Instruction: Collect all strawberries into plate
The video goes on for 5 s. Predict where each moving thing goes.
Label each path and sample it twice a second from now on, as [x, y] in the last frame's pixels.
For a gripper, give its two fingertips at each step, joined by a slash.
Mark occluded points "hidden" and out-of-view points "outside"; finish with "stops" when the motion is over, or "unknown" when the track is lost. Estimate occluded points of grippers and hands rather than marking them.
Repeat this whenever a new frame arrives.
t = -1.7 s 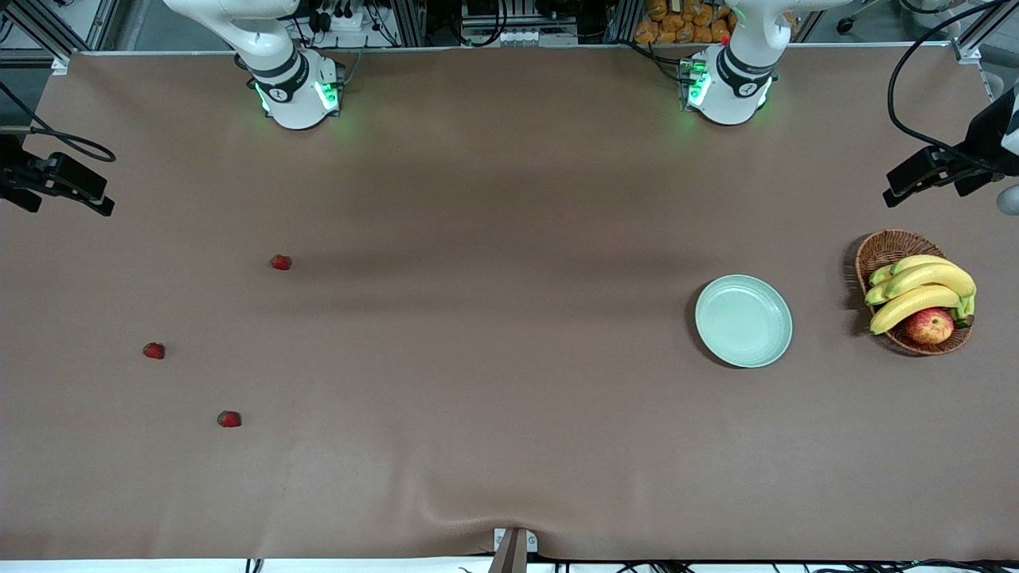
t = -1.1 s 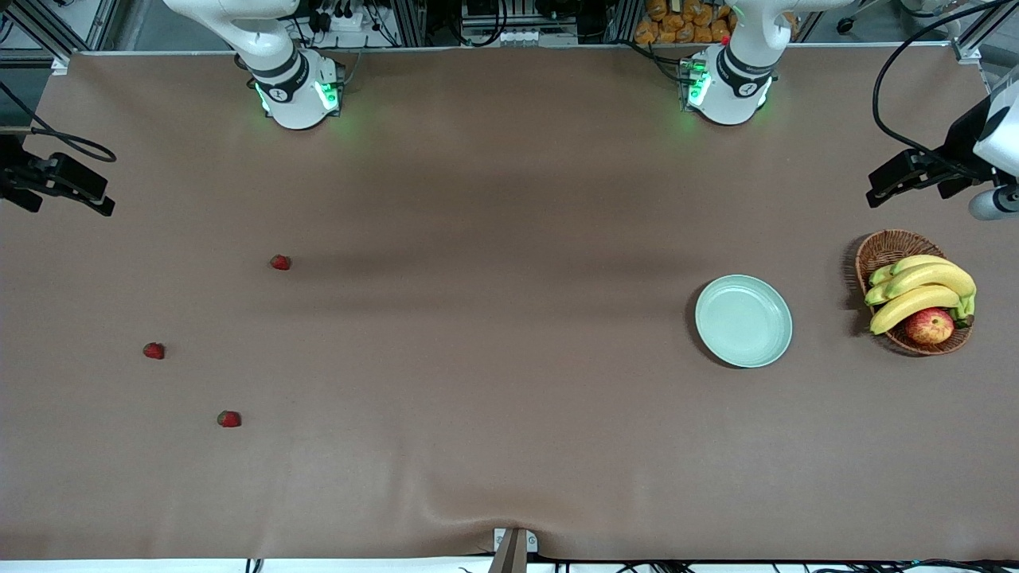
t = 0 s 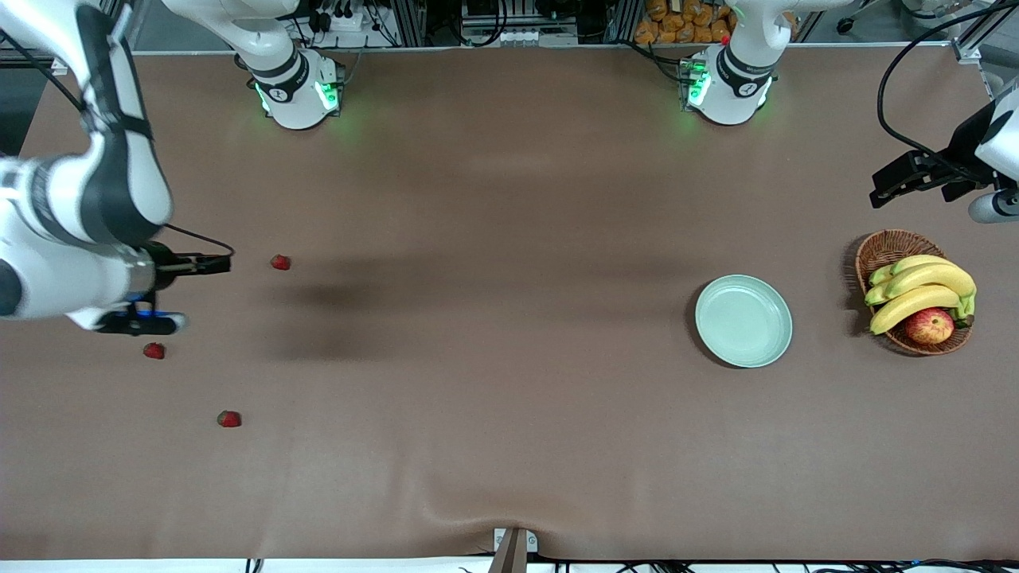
red strawberry: [280, 263] [280, 263] [280, 263] [280, 263] [280, 263] [274, 268] [288, 286] [355, 317] [451, 326] [532, 299] [541, 306]
robot's left gripper: [875, 203]/[941, 196] [874, 203]/[941, 196] [873, 203]/[939, 196] [873, 203]/[940, 196] [875, 202]/[941, 195] [876, 202]/[943, 195] [877, 203]/[944, 196] [874, 204]/[940, 197] [856, 206]/[920, 200] [818, 220]/[879, 218] [725, 247]/[777, 250]
robot's right gripper: [178, 259]/[227, 260] [223, 249]/[266, 249] [248, 257]/[287, 258] [257, 260]/[295, 260] [265, 259]/[291, 259] [270, 264]/[284, 264] [259, 285]/[275, 284] [341, 328]/[357, 324] [445, 337]/[460, 333] [525, 301]/[539, 299] [512, 308]/[549, 306]

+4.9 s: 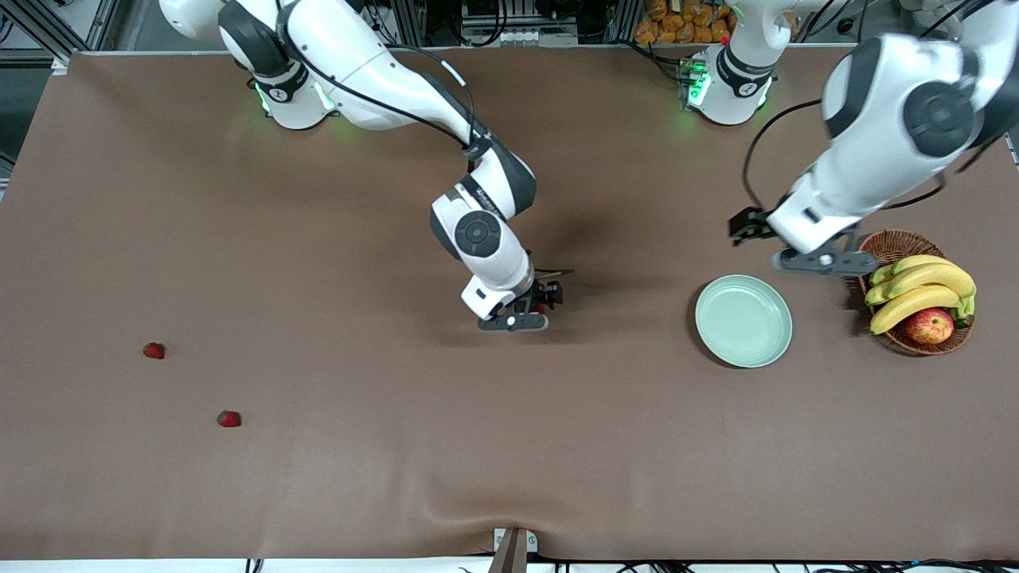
red strawberry: [541, 306] hidden hidden hidden hidden hidden hidden hidden hidden [724, 294] [724, 294]
red strawberry: [229, 419] [229, 419] [229, 419] [229, 419] hidden hidden hidden hidden hidden [317, 422] hidden
robot's left gripper: [739, 242]/[793, 245] [642, 264]/[688, 258] [552, 296]/[590, 273] [520, 316]/[551, 289] [523, 316]/[546, 297] [534, 318]/[545, 309] [605, 342]/[618, 333] [702, 326]/[716, 319] [746, 321]/[762, 315] [735, 329]/[775, 312] [696, 324]/[734, 302]
robot's right gripper: [519, 306]/[552, 304] [431, 337]/[476, 337] [303, 385]/[350, 378] [234, 413]/[281, 397] [212, 439]/[258, 417] [193, 451]/[235, 421] [197, 447]/[236, 415] [211, 436]/[240, 410] [231, 433]/[243, 421] [337, 426]/[348, 413] [432, 387]/[443, 376]

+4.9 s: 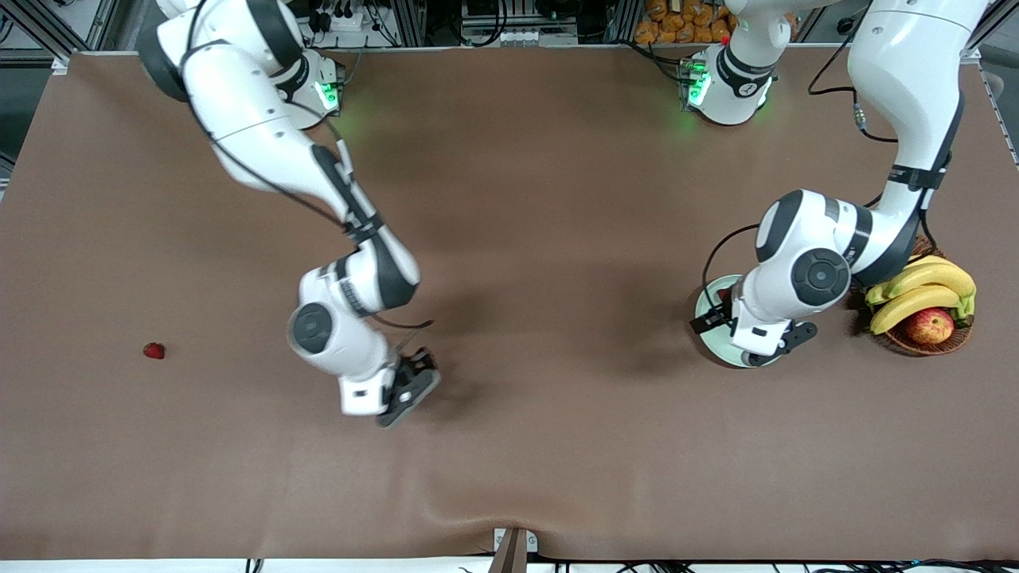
red strawberry: hidden hidden hidden [515, 321] [514, 322] hidden hidden hidden hidden hidden [763, 298]
red strawberry: [154, 350] [154, 350] [154, 350] [154, 350] [154, 350] hidden [154, 350] [154, 350] [154, 350] [155, 352] [180, 387]
robot's left gripper: [702, 324]/[740, 303] [651, 323]/[684, 294] [605, 326]/[635, 295] [547, 343]/[571, 310] [513, 341]/[534, 312] [510, 336]/[526, 315] [514, 337]/[522, 326] [585, 336]/[593, 324] [661, 306]/[672, 296] [715, 292]/[728, 284] [758, 303]/[772, 298]
robot's right gripper: [416, 396]/[427, 385] [504, 336]/[516, 327] [498, 342]/[531, 319] [386, 376]/[431, 357] [262, 385]/[310, 381] [139, 366]/[185, 361] [117, 349]/[159, 338] [125, 359]/[165, 339] [127, 362]/[166, 341] [145, 356]/[158, 348] [173, 392]/[186, 383]

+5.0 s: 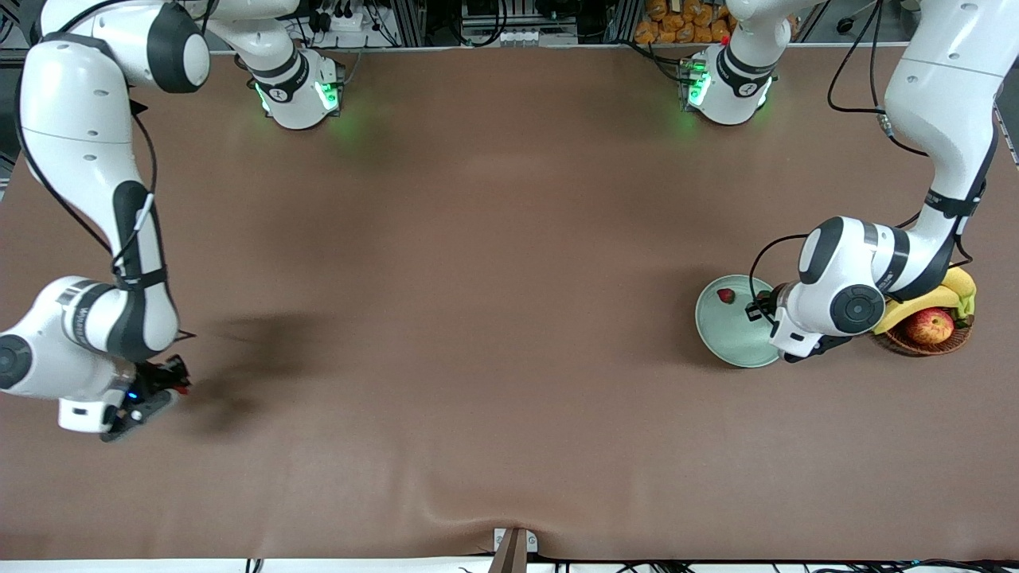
red strawberry: [180, 387] hidden hidden hidden [503, 350] hidden hidden hidden hidden hidden hidden
robot's left gripper: [758, 303]/[772, 298] [743, 311]/[777, 299] [678, 307]/[715, 286] [609, 308]/[643, 283] [555, 323]/[583, 294] [505, 351]/[530, 320] [498, 359]/[520, 333] [497, 362]/[515, 338] [495, 359]/[508, 343] [523, 385]/[530, 374] [606, 365]/[613, 353]
robot's right gripper: [172, 391]/[185, 382] [309, 405]/[320, 394] [440, 370]/[451, 360] [496, 354]/[507, 346] [426, 397]/[465, 374] [296, 399]/[344, 384] [146, 320]/[199, 312] [77, 238]/[137, 232] [52, 195]/[112, 196] [49, 188]/[111, 193] [42, 188]/[105, 193]

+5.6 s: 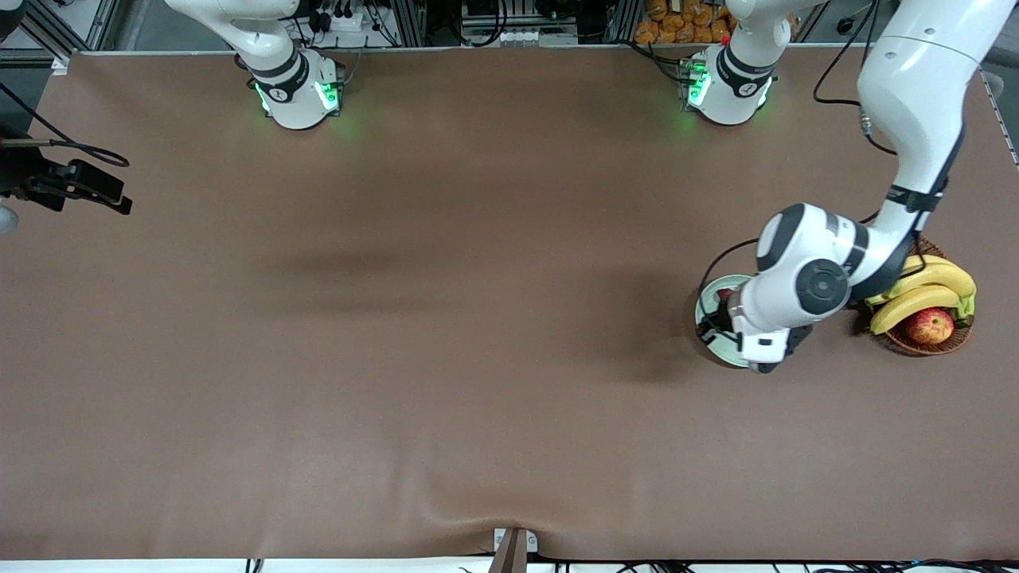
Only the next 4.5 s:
robot's left gripper: [700, 328]/[710, 318] [735, 327]/[749, 316] [734, 322]/[770, 295] [747, 294]/[793, 263] [769, 259]/[821, 224] [777, 249]/[833, 219] [830, 232]/[889, 209] [881, 215]/[946, 199] [898, 200]/[963, 189] [866, 179]/[930, 171]
robot's right gripper: [66, 206]/[128, 208] [69, 210]/[130, 212] [66, 214]/[128, 217] [70, 218]/[131, 221] [58, 208]/[119, 212] [36, 201]/[100, 203] stops

